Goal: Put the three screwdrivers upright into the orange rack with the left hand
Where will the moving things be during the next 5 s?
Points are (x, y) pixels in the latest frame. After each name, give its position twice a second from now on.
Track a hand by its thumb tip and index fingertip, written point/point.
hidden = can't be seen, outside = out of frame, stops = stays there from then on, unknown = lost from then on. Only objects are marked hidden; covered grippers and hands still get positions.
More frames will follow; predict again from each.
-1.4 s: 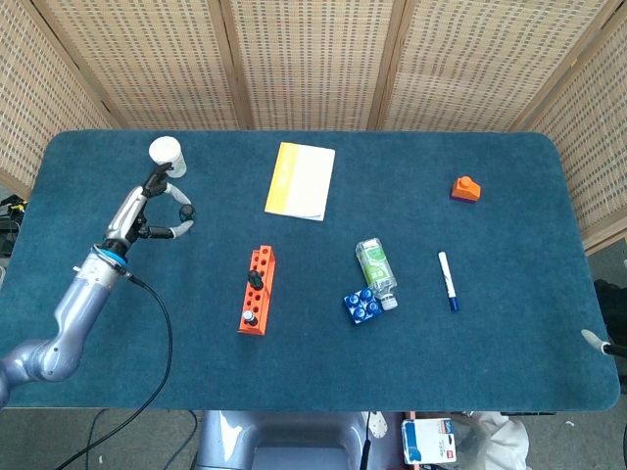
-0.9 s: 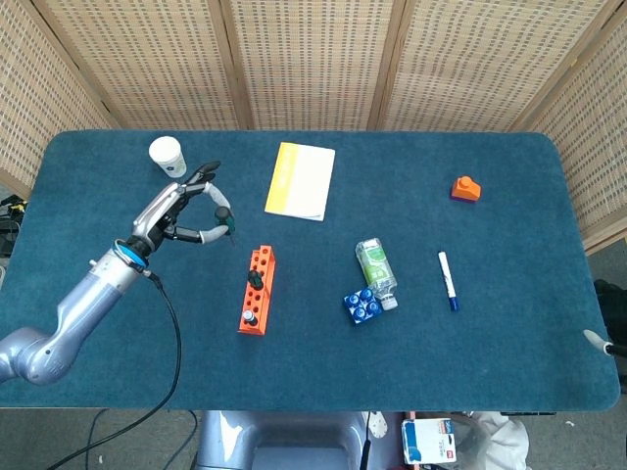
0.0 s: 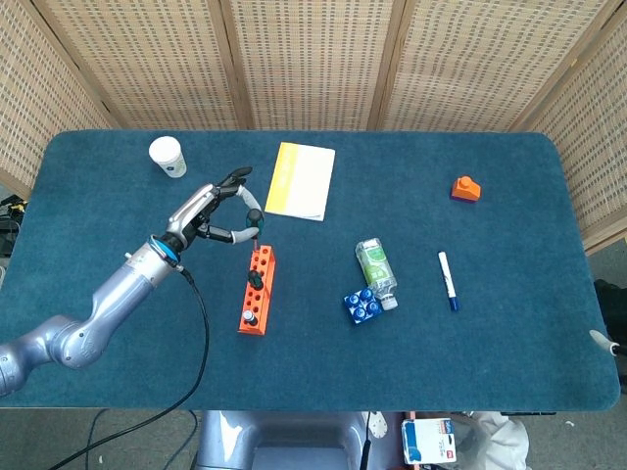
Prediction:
large green-black screwdriver: (255, 224) (262, 225) (262, 225) (265, 227) (264, 235) (262, 242) stops
left robot hand: (257, 230)/(260, 211) (263, 231)/(264, 210) (263, 231)/(264, 210) (266, 233)/(267, 213) (265, 240)/(267, 221) (262, 247)/(264, 229) (261, 250)/(263, 233) (261, 251)/(263, 234) (259, 248)/(265, 233) (255, 247)/(264, 222) (244, 251)/(245, 193)

